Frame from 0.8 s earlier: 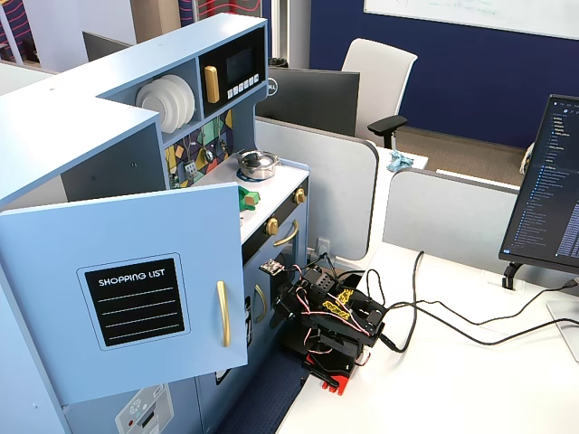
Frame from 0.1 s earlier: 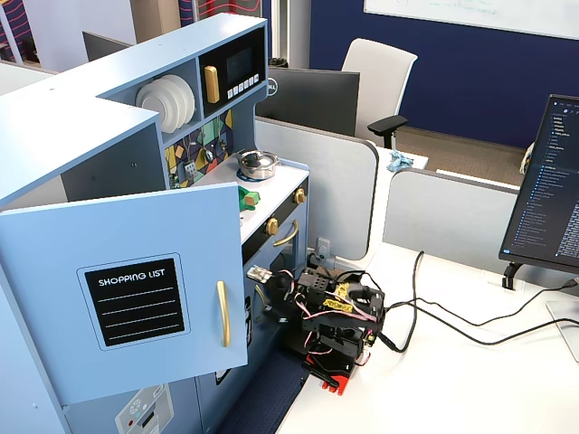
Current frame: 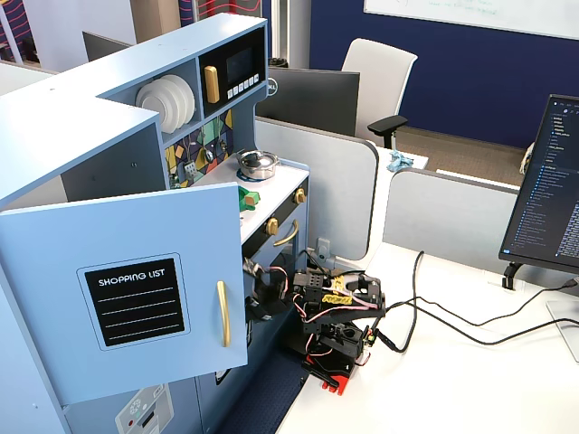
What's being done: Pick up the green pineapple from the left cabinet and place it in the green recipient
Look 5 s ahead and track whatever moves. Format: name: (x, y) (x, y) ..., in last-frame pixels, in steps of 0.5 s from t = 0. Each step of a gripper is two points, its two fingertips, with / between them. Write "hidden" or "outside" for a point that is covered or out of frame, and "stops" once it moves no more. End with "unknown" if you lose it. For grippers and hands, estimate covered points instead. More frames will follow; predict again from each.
black robot gripper: (237, 312)/(252, 324) (214, 287)/(222, 308) (201, 288)/(210, 311) (188, 295)/(200, 316) (169, 290)/(180, 312) (157, 292)/(166, 312) (150, 300)/(156, 314) (173, 295)/(178, 309) (193, 281)/(197, 295) (203, 231)/(203, 243) (214, 181)/(209, 192)

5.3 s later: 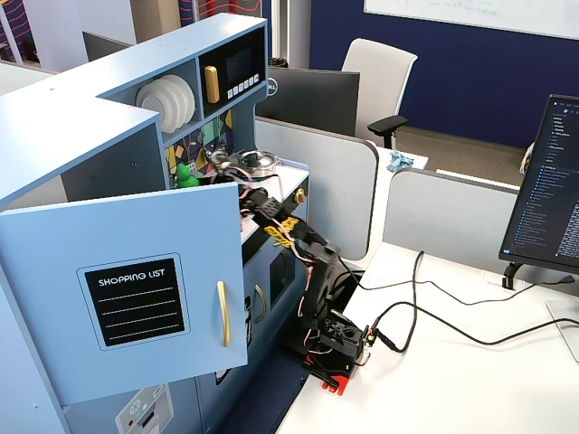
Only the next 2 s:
green toy pineapple: (188, 182) (177, 193) hidden hidden hidden
black robot gripper: (187, 183)/(183, 193) (180, 189)/(175, 202) (202, 196)/(197, 214) (239, 247)/(243, 265) (256, 295)/(269, 310)

